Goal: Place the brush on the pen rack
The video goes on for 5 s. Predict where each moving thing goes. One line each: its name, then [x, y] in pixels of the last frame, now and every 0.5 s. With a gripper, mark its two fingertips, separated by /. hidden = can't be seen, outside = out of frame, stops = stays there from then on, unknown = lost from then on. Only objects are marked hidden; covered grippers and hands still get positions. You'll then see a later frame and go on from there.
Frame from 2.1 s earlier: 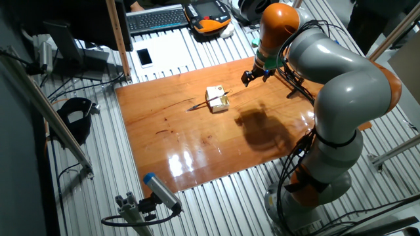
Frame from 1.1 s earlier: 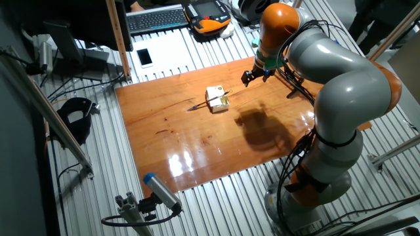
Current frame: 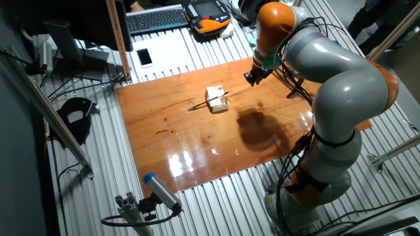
gripper: [251, 84]/[256, 82] [253, 83]/[253, 83] [251, 83]/[251, 83] [245, 86]/[245, 86] [241, 89]/[241, 89] [238, 90]/[238, 90] [237, 92]/[237, 92] [236, 93]/[236, 93] [236, 93]/[236, 93] [235, 94]/[235, 94] [234, 96]/[234, 96]

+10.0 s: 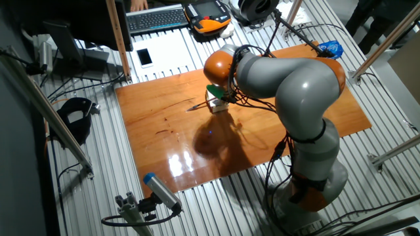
gripper: [226, 98]/[226, 98] [226, 97]/[226, 97] [226, 98]/[226, 98] [226, 97]/[226, 97] [225, 97]/[225, 97] [223, 96]/[223, 96] [218, 95]/[218, 95] [216, 93]/[216, 93] stops

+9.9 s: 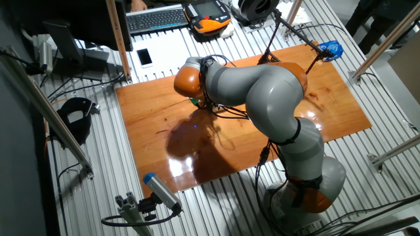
dark calligraphy brush: [206, 104] [208, 102] [208, 100] [210, 99] [213, 99] [214, 100] stops
gripper: [213, 96]/[214, 97] [214, 93]/[215, 95] [215, 91]/[216, 92] [217, 89]/[218, 90] [219, 88]/[220, 89] [221, 88]/[222, 89] stops

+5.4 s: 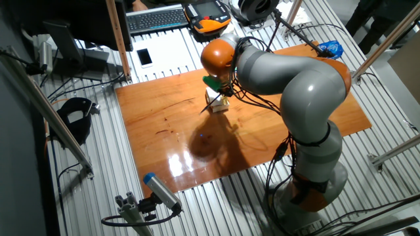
dark calligraphy brush: [216, 98] [214, 99] [214, 100] [214, 100] [216, 98] [221, 94] [231, 88] [241, 84] [249, 84] stops
gripper: [222, 91]/[223, 92] [222, 91]/[223, 92] [222, 90]/[223, 91] [222, 90]/[223, 92] [223, 90]/[224, 91] [229, 83]/[231, 84] [239, 77]/[240, 78] [249, 73]/[250, 73] [255, 73]/[257, 73] stops

